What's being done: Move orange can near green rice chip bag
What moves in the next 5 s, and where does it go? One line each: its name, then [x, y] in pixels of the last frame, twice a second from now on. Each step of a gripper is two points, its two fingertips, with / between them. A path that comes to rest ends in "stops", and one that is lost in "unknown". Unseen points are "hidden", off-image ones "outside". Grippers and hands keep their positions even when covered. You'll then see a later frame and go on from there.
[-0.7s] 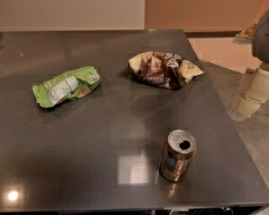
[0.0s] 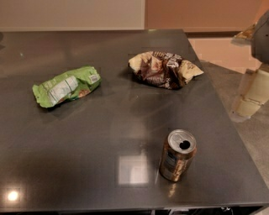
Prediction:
orange can: [177, 156] [177, 156] [177, 156] [177, 156] [177, 156] [177, 156] [176, 154] [172, 145] [159, 121] [143, 99] [125, 89]
robot gripper: [232, 42]/[235, 119] [215, 57]/[228, 135] [198, 72]/[222, 151] [183, 87]/[215, 168] [174, 101]/[210, 184] [169, 112]/[200, 186] [166, 125]/[186, 175] [163, 126]/[174, 158] [153, 102]/[157, 130] [140, 82]/[138, 105] [125, 73]/[119, 93]

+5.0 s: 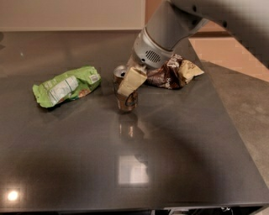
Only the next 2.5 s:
orange can: [125, 89] [112, 85] [105, 86] [101, 87] stops
robot gripper: [125, 73]/[119, 93] [112, 71]/[105, 89] [105, 71]/[97, 90] [102, 73]/[93, 92] [101, 71]/[91, 98] [102, 68]/[91, 104]

